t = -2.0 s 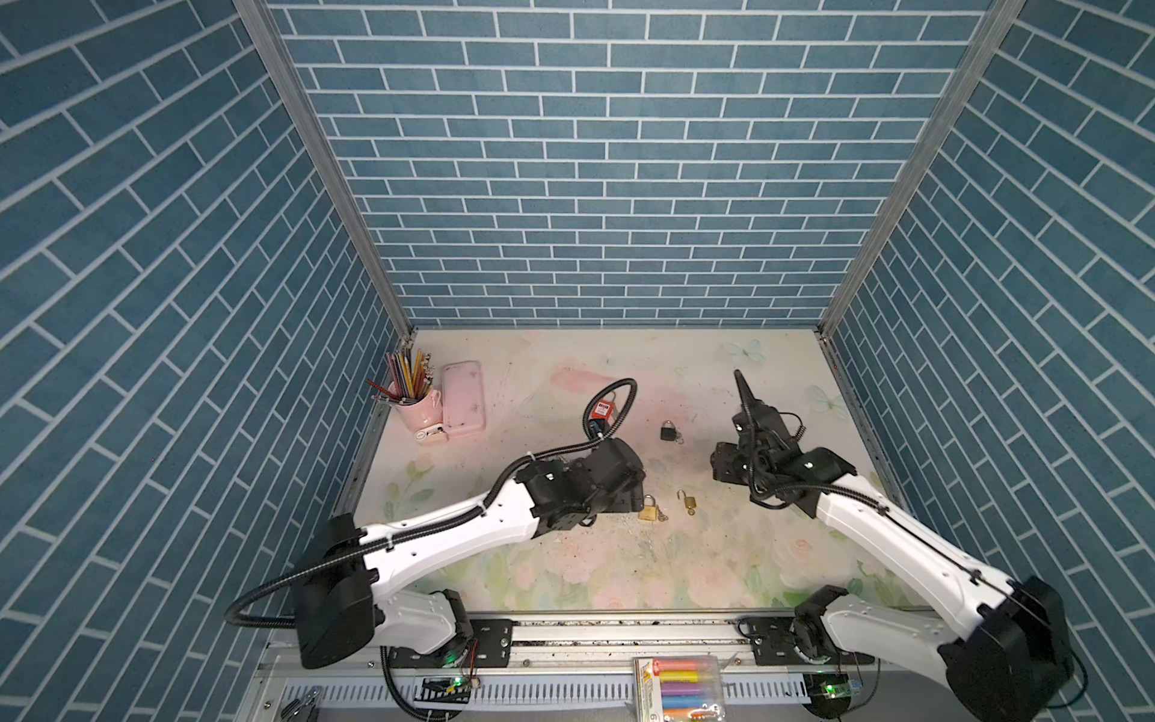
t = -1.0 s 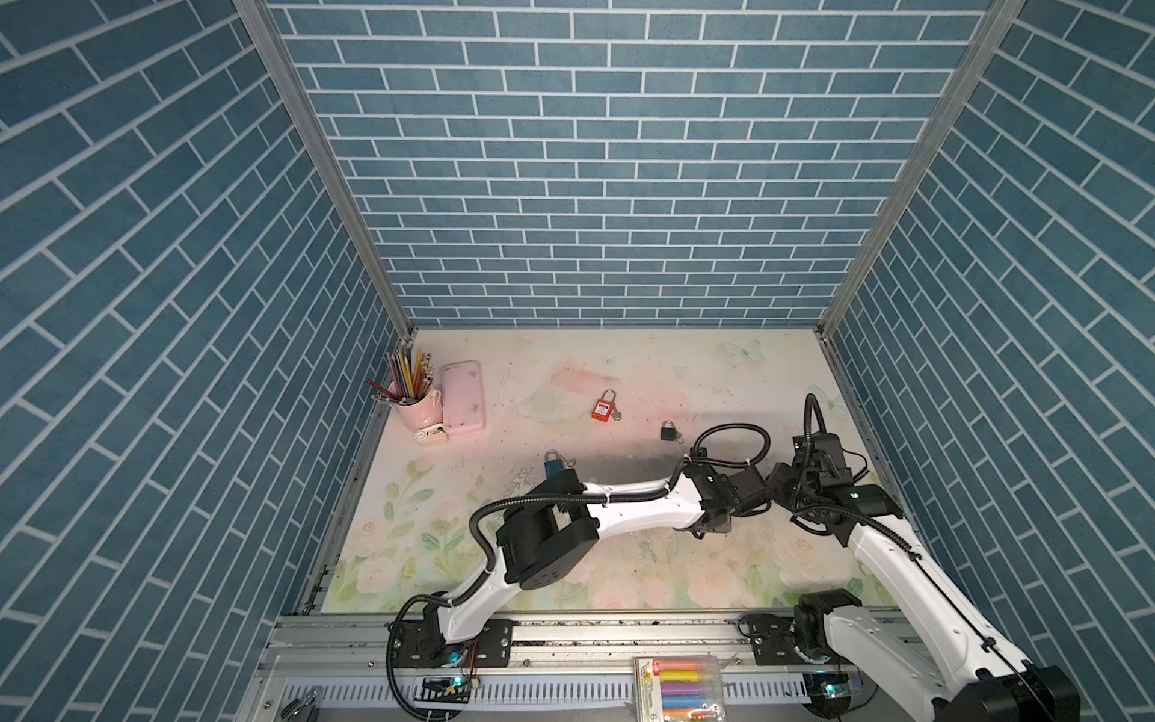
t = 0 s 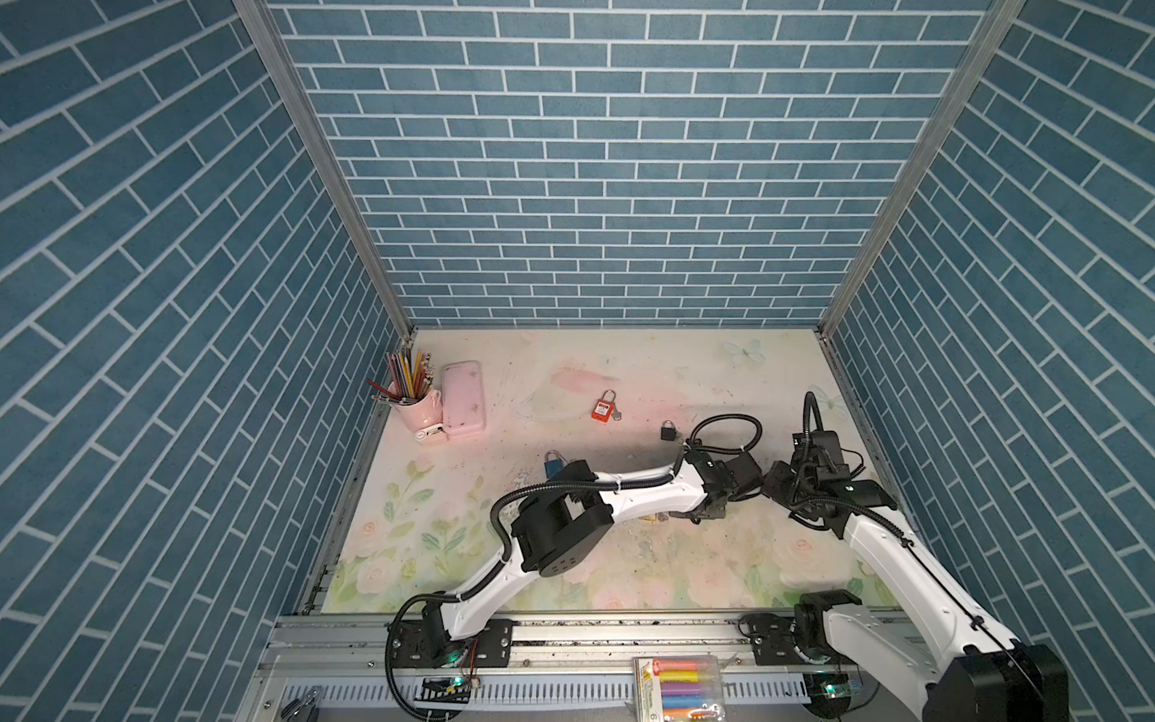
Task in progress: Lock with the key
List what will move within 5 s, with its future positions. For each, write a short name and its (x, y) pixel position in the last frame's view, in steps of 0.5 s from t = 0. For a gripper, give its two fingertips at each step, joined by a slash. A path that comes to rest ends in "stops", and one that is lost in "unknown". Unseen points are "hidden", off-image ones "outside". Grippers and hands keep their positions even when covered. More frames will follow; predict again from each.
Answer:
small brass padlock with key: hidden hidden hidden (669, 447) (663, 469) (665, 467) (666, 466) (668, 466) stops
robot's left gripper: (682, 502)/(697, 503) (688, 500)/(698, 501) (667, 428)/(676, 433) (643, 465)/(646, 476) (645, 466)/(647, 478) (647, 461)/(649, 473) (648, 461)/(650, 473) (650, 461)/(651, 473) stops
robot's right gripper: (765, 480)/(786, 492) (764, 472)/(784, 483) (756, 429)/(774, 439) (692, 436)/(705, 437) (662, 450)/(675, 448) (660, 458)/(670, 455) (669, 453)/(677, 450) (662, 466)/(667, 463) (662, 466)/(667, 463) (675, 453)/(683, 447) (663, 459)/(672, 444)

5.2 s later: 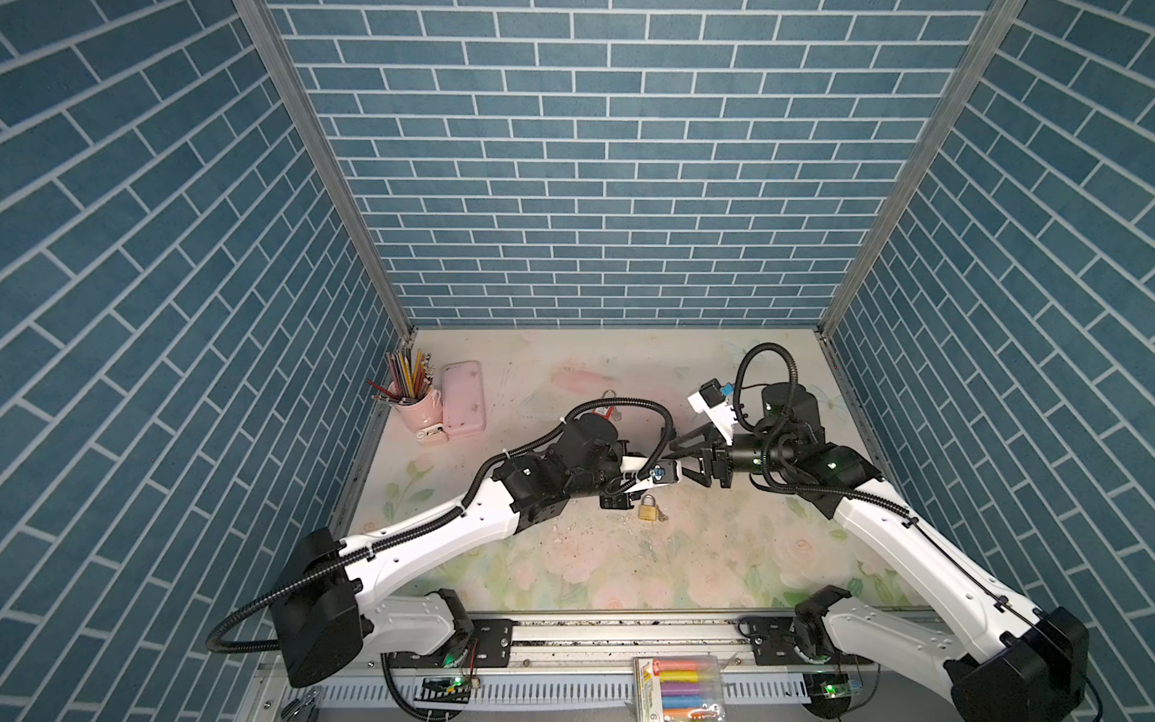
small brass padlock with key: (677, 469) (677, 469) (677, 469) (678, 468) (680, 466) (680, 465) (681, 462) (683, 457) (673, 446) (655, 432) (637, 417)
robot's left gripper: (657, 467)/(658, 478) (657, 466)/(658, 478) (657, 465)/(658, 477) (656, 463)/(657, 475) (655, 456)/(657, 467) (654, 450)/(656, 461) (655, 451)/(657, 462) (656, 450)/(658, 461) (653, 448)/(655, 458) (653, 440)/(656, 450) (628, 436)/(636, 444)
robot's right gripper: (663, 461)/(670, 446) (664, 473)/(669, 464) (666, 470)/(669, 465) (669, 467)/(669, 466) (667, 460)/(668, 460) (665, 456)/(665, 456) (663, 456)/(663, 456) (662, 456)/(662, 456) (656, 455)/(657, 455) (661, 442)/(661, 442) (687, 416)/(697, 406)

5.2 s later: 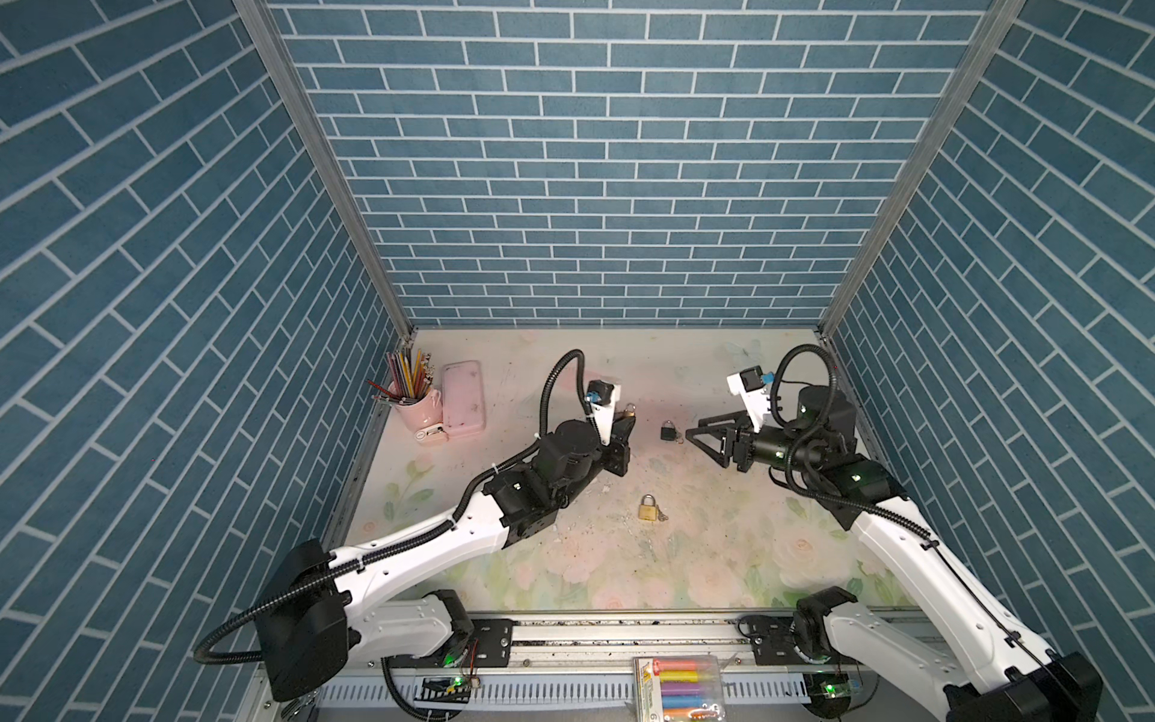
small brass padlock with key: (630, 412) (620, 416) (612, 419) (610, 422) (609, 422) (607, 422) hidden hidden hidden hidden hidden
robot's left gripper: (624, 415)/(633, 419) (610, 417)/(616, 412) (608, 420)/(612, 413) (605, 419)/(609, 413) (605, 419)/(609, 413) (603, 420)/(607, 413) (600, 417)/(605, 411) (573, 400)/(578, 393) (582, 497)/(591, 493) (578, 505)/(587, 502) (575, 499)/(599, 491)
robot's right gripper: (686, 434)/(698, 424) (653, 449)/(667, 440) (624, 437)/(637, 429) (610, 429)/(620, 423) (606, 430)/(610, 428) (605, 429)/(606, 429) (605, 430)/(605, 430) (624, 470)/(624, 469) (646, 495)/(647, 494) stops

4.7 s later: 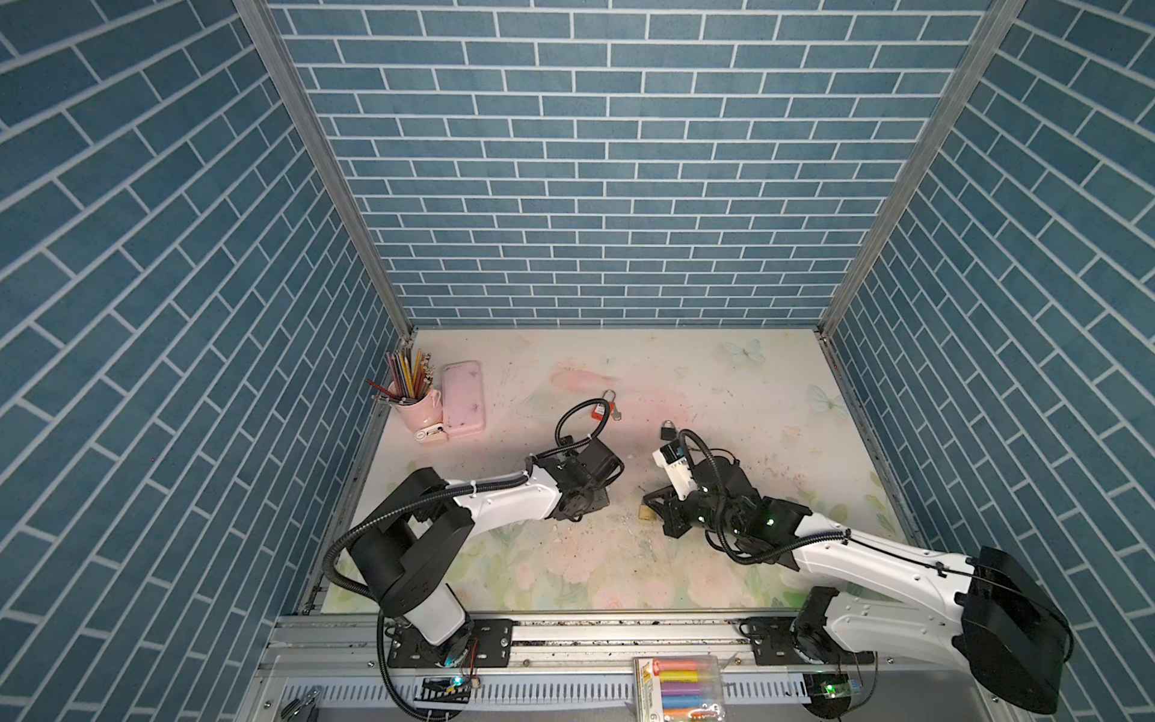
robot's left gripper: (581, 500)/(593, 496) (575, 486)/(601, 477) (508, 439)/(544, 421) (472, 438)/(508, 419) (475, 441)/(510, 422) (475, 441)/(510, 422) (473, 423)/(511, 410) (478, 417)/(521, 424) (445, 444)/(487, 440) (461, 428)/(501, 430) (456, 419)/(495, 419)
robot's right gripper: (645, 499)/(645, 499) (644, 500)/(644, 500) (616, 490)/(616, 490) (593, 497)/(594, 497) (591, 500)/(592, 499) (588, 500)/(594, 498) (597, 436)/(614, 429) (785, 405)/(814, 415) (819, 462)/(848, 476) (786, 435)/(815, 441) (779, 422)/(819, 430)

